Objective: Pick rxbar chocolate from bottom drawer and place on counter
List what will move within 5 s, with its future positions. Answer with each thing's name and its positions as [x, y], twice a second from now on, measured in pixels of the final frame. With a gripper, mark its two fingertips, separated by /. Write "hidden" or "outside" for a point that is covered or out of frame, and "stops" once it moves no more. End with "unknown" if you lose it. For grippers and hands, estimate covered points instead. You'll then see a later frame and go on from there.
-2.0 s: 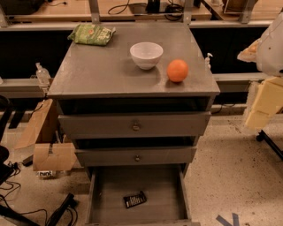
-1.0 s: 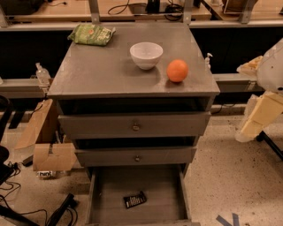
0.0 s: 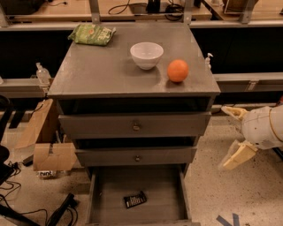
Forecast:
robot gripper: [222, 108]/[222, 168] [219, 111]/[219, 170] [209, 125]/[208, 181] [199, 141]/[197, 193] [192, 148]/[189, 196] [184, 152]/[181, 198] [176, 155]/[174, 199] [171, 160]/[170, 202] [171, 164]/[167, 203] [163, 167]/[162, 205] [154, 171]/[154, 208]

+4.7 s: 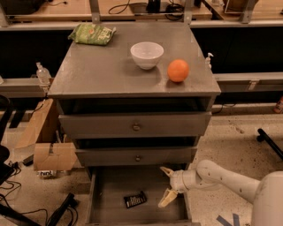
robot gripper: [161, 168]/[160, 206] [151, 172]/[151, 210] [142, 177]/[142, 213] [135, 180]/[136, 215] [133, 180]/[136, 215] [132, 182]/[137, 217] [131, 183]/[136, 218] [130, 184]/[135, 218] [129, 187]/[133, 215] [128, 190]/[131, 209] [127, 193]/[129, 204]

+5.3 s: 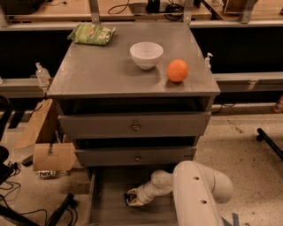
robot gripper: [127, 193]/[129, 204] [127, 193]/[129, 204] [127, 193]/[129, 204] [127, 193]/[129, 204] [127, 193]/[129, 204] [127, 193]/[129, 204] [127, 193]/[129, 204] [127, 193]/[130, 208] [127, 193]/[134, 220] [128, 191]/[131, 215] [127, 192]/[130, 209]

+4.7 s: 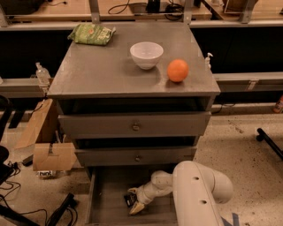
black rxbar chocolate bar: [134, 198] [134, 198] [134, 199] [134, 199] [129, 190] [121, 184] [115, 191] [110, 196] [107, 191] [101, 172] [97, 150]
robot gripper: [128, 190]/[130, 214] [127, 193]/[129, 207] [126, 194]/[129, 205] [126, 194]/[128, 206] [121, 184]/[121, 196] [113, 176]/[112, 186] [105, 181]/[104, 189] [99, 185]/[98, 190] [96, 180]/[95, 185] [91, 158]/[88, 164] [87, 135]/[84, 141]

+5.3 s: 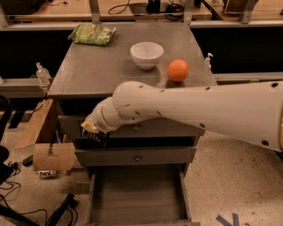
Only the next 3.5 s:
black rxbar chocolate bar: [95, 136] [97, 127] [95, 122] [89, 98] [83, 74] [77, 53] [73, 36] [71, 41]
robot gripper: [85, 120]/[82, 126] [86, 111]/[83, 117] [83, 105]/[80, 111] [76, 81]/[74, 86] [70, 56]/[68, 62] [65, 35]/[62, 40] [62, 18]/[60, 23] [61, 21]/[59, 27]

